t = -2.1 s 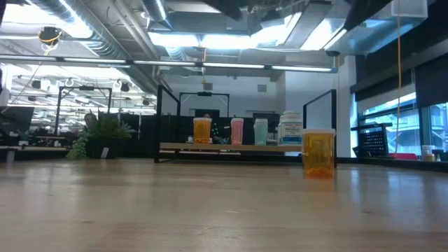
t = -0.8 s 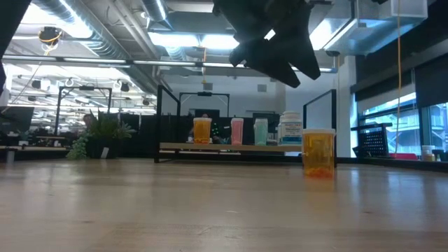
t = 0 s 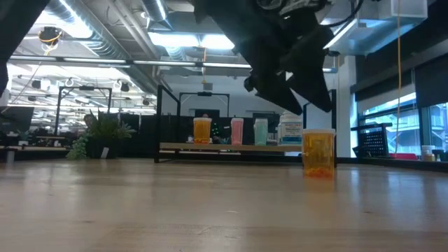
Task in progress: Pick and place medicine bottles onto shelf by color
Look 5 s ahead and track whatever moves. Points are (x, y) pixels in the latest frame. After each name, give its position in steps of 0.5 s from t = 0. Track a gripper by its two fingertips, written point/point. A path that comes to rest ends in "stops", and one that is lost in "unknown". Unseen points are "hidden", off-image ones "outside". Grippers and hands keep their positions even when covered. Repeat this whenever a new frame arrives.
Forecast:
orange pill bottle with white cap: (318, 153) (318, 153) (318, 153) (318, 153) (318, 153) (318, 153) (316, 153) (297, 120) (251, 83) (211, 77) (195, 98)
robot's left gripper: (301, 111)/(328, 109) (300, 114)/(331, 112) (300, 130)/(331, 134) (300, 142)/(333, 147) (304, 137)/(338, 140) (308, 139)/(334, 141) (313, 139)/(329, 140) (294, 114)/(309, 113) (252, 66)/(266, 63) (203, 73)/(215, 76) (190, 91)/(201, 95)

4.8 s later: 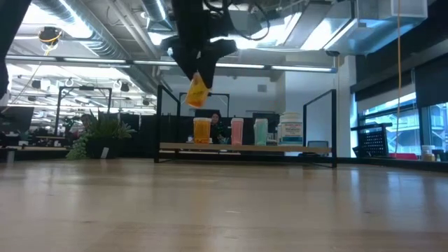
orange pill bottle with white cap: (199, 90) (189, 110) (201, 120) (204, 127) (203, 127) (201, 127) stops
robot's left gripper: (197, 83)/(209, 86) (187, 102)/(199, 106) (201, 116)/(214, 119) (202, 118)/(214, 121) (200, 119)/(212, 121) (198, 119)/(210, 122) (198, 119)/(210, 122) (198, 119)/(211, 122) (198, 119)/(211, 121) (195, 120)/(208, 123) (193, 122)/(206, 125)

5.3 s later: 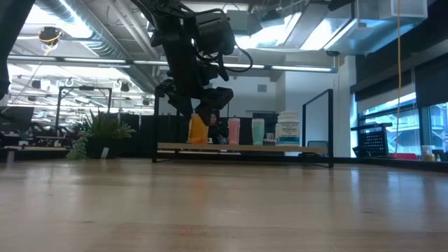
robot's left gripper: (194, 122)/(206, 125) (191, 122)/(207, 127) (191, 120)/(207, 125) (192, 121)/(208, 126) (191, 120)/(209, 126) (194, 104)/(212, 108) (196, 52)/(210, 48) (163, 3)/outside outside (103, 21)/(100, 4) (98, 16)/outside

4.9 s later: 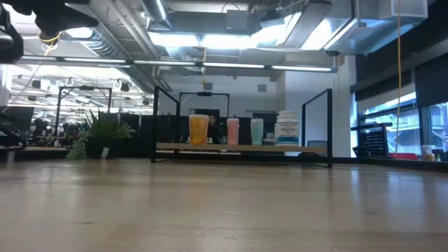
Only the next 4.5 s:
robot's left gripper: (97, 22)/(89, 1) outside (101, 13)/outside (106, 27)/(83, 5) (108, 34)/(87, 15) (109, 36)/(88, 22) stops
robot's right gripper: outside outside outside outside outside/(394, 24) stops

